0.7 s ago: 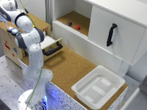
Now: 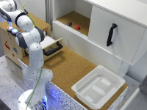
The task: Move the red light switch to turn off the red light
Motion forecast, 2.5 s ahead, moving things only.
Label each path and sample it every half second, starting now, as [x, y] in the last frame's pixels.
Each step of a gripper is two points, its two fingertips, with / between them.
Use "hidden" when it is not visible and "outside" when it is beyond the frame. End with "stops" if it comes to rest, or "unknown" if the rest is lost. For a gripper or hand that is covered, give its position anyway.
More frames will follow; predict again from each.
gripper: [10, 21]/[9, 22] [9, 22]/[9, 22] [8, 23]/[8, 23] [7, 22]/[7, 22] [8, 22]/[8, 22] [8, 23]/[8, 23]

